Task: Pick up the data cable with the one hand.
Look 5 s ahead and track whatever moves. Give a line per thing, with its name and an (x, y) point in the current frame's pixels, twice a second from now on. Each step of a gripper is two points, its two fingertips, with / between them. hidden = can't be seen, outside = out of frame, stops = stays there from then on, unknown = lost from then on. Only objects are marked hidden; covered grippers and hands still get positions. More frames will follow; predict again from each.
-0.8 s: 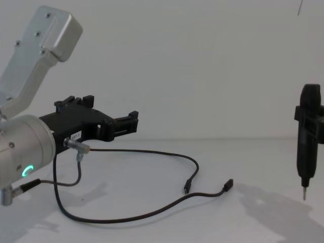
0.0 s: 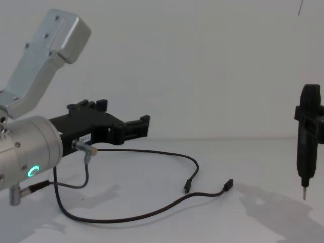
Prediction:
black data cable: (136, 188) (136, 188) (136, 188) (137, 189) (141, 190) (143, 192) (142, 190) (139, 180) (140, 174) (143, 174) (145, 175)
black voltage tester pen: (308, 136) (308, 136) (308, 136) (308, 136) (308, 136) (308, 136) (308, 136) (308, 136) (308, 136) (307, 135) (290, 95)
left gripper: (146, 126)/(103, 105) (170, 156)/(132, 134) (194, 187)/(162, 163) (215, 212)/(190, 190) (224, 222)/(207, 204) (221, 218)/(210, 206) (214, 213)/(209, 205) (205, 184)/(202, 179) (203, 161)/(202, 157) (207, 161)/(206, 156) (208, 163)/(206, 158)
right gripper: (307, 123)/(298, 113) (307, 123)/(298, 113) (307, 123)/(298, 113) (307, 123)/(298, 113) (307, 123)/(298, 113) (307, 123)/(298, 113) (307, 123)/(298, 113) (307, 123)/(298, 113) (307, 123)/(298, 113) (307, 122)/(297, 112) (290, 79)/(282, 71)

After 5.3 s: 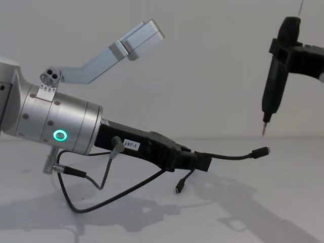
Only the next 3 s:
black voltage tester pen: (279, 70) (276, 70) (274, 79) (276, 81) (278, 83) (277, 88) (274, 92)
right gripper: (280, 54)/(272, 46) (275, 53)/(268, 46) (273, 64)/(266, 56) (276, 66)/(268, 58) (278, 68)/(270, 60) (277, 73)/(269, 65) (275, 78)/(267, 69)

